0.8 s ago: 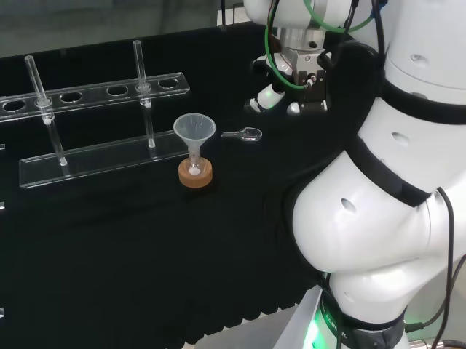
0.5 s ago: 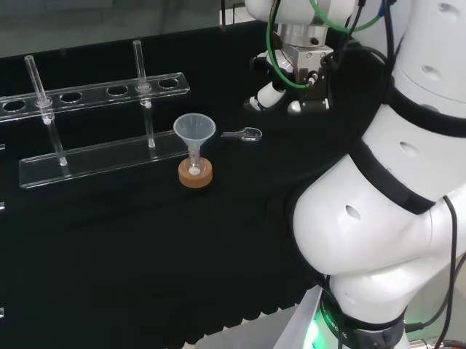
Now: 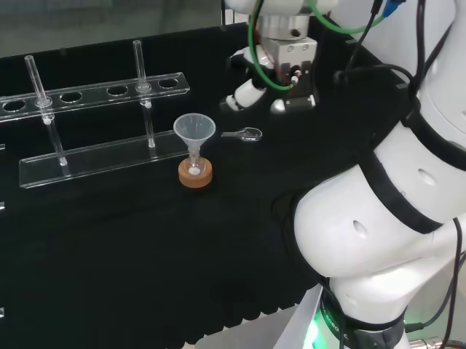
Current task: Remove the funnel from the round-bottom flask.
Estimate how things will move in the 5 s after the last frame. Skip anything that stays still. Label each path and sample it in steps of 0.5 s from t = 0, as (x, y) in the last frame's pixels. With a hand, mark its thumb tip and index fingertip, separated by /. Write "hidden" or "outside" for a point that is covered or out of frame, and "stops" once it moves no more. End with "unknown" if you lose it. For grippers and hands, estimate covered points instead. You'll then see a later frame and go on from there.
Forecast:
white robot hand: (223, 106)/(228, 65) (192, 129)/(197, 85) (185, 137)/(187, 92) (179, 146)/(178, 98) (174, 154)/(171, 104) (178, 158)/(174, 107) (179, 159)/(174, 110) (180, 160)/(173, 115) (184, 159)/(177, 119) (189, 158)/(181, 124) (189, 157)/(182, 129)

